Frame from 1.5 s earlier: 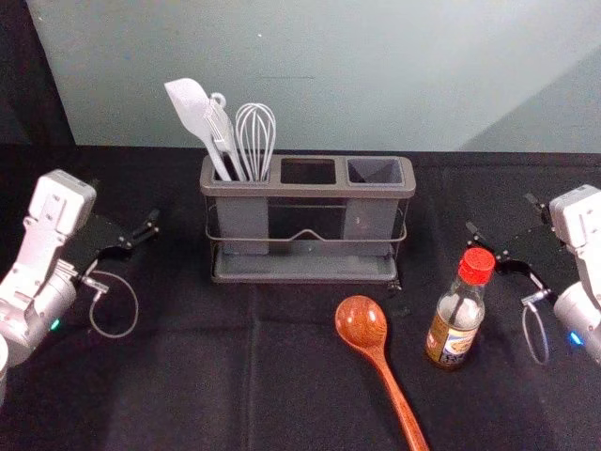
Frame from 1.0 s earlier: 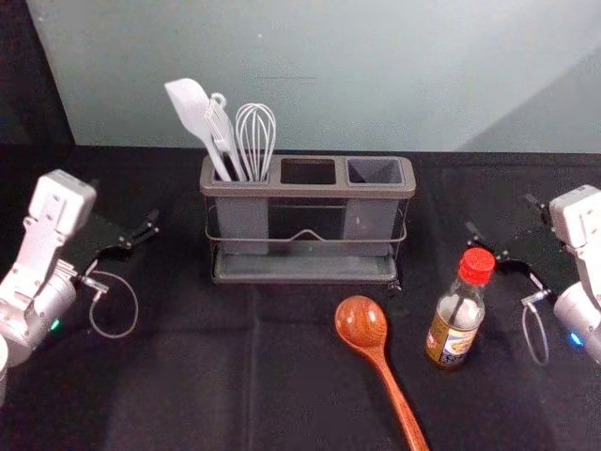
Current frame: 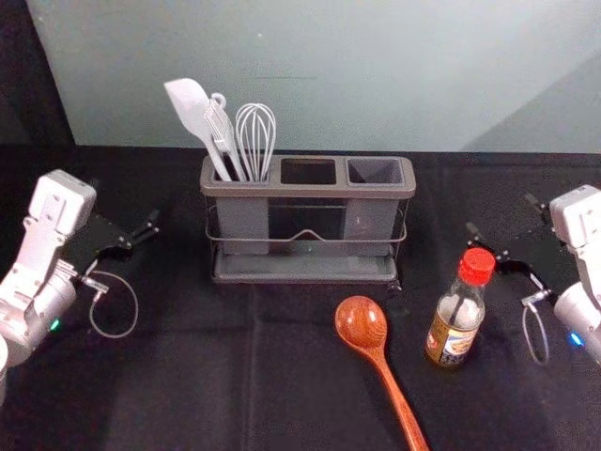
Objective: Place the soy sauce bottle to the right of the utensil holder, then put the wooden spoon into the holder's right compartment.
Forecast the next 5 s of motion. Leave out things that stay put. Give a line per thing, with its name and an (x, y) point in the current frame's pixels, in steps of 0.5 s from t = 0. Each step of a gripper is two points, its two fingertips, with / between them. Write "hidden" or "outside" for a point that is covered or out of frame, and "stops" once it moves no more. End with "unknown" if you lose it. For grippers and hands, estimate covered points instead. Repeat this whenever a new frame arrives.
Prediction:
soy sauce bottle with red cap: (458, 313) (458, 313) (458, 313) (458, 313) (458, 313) (458, 313) (458, 313) (460, 311) (470, 303) (473, 279) (458, 236)
robot's right gripper: (470, 230)/(524, 202) (486, 250)/(541, 218) (516, 283)/(572, 245) (498, 323)/(547, 277) (439, 298)/(489, 256) (429, 274)/(483, 242) (434, 269)/(482, 243) (449, 264)/(471, 251) (462, 254)/(484, 242) (465, 231)/(487, 218) (451, 187)/(472, 177)

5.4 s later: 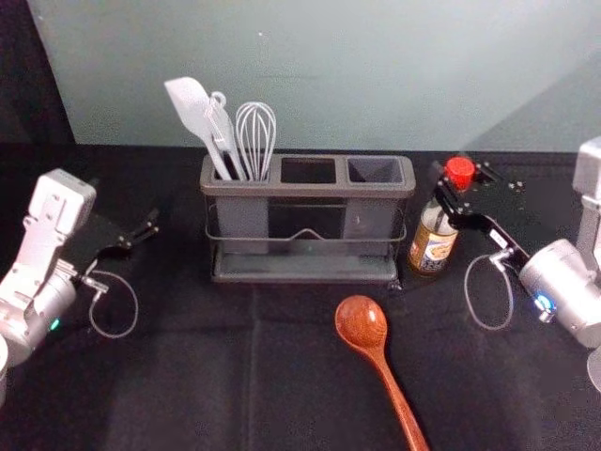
robot's right gripper: (434, 171)/(455, 162) (430, 168)/(450, 161) (427, 164)/(460, 153) (439, 139)/(495, 120) (405, 169)/(460, 138) (341, 272)/(386, 229) (325, 309)/(367, 263) (326, 306)/(368, 261) (332, 344)/(374, 299) (365, 330)/(416, 301) (344, 321)/(397, 294)

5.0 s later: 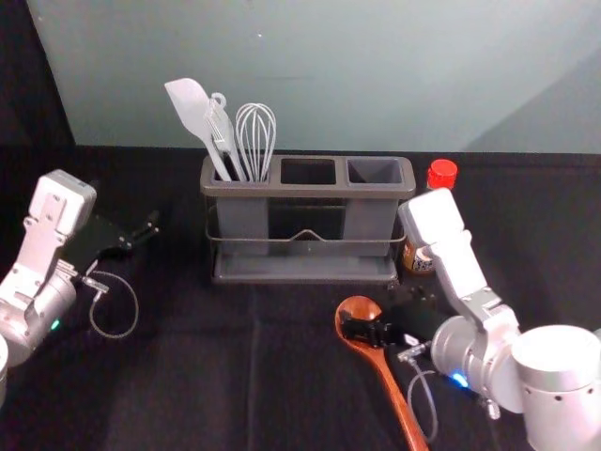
wooden spoon: (378, 362) (377, 362) (377, 361) (377, 361) (378, 361) (381, 357) (388, 336) (393, 298) (401, 256) (405, 244) (397, 213)
robot's right gripper: (344, 321)/(397, 294) (333, 327)/(384, 300) (328, 328)/(379, 301) (328, 329)/(379, 302) (328, 335)/(378, 307) (333, 334)/(375, 311) (342, 314)/(385, 289) (337, 272)/(382, 240) (356, 219)/(411, 179) (358, 218)/(413, 178) (361, 203)/(417, 165)

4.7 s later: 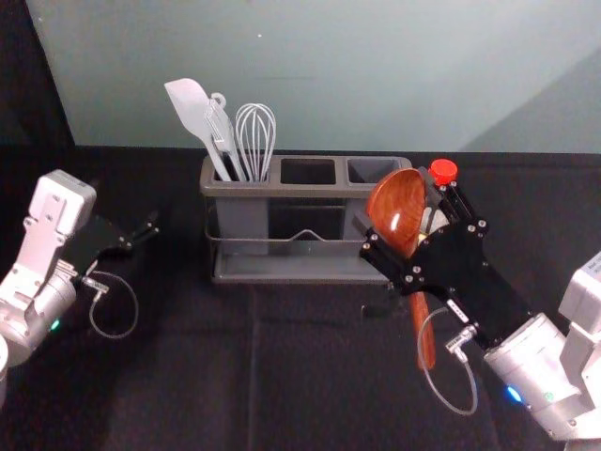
wooden spoon: (405, 244) (392, 192) (383, 133) (379, 74) (375, 60) (368, 93) (363, 125) (363, 151) (356, 166) stops
robot's right gripper: (358, 218)/(413, 178) (355, 174)/(411, 135) (334, 96)/(388, 55) (336, 42)/(391, 4) (326, 18)/outside (319, 50)/(370, 16) (324, 99)/(372, 67) (327, 112)/(376, 81) (332, 88)/(393, 52) (420, 34)/(493, 7) (507, 26)/(589, 5)

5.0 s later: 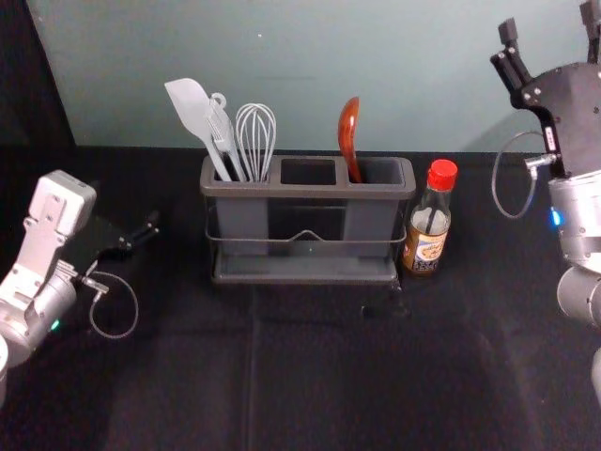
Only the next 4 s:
robot's right gripper: (507, 26)/(589, 5) (516, 67)/(592, 51) (504, 120)/(572, 110) (477, 173)/(538, 163) (469, 187)/(528, 175) stops

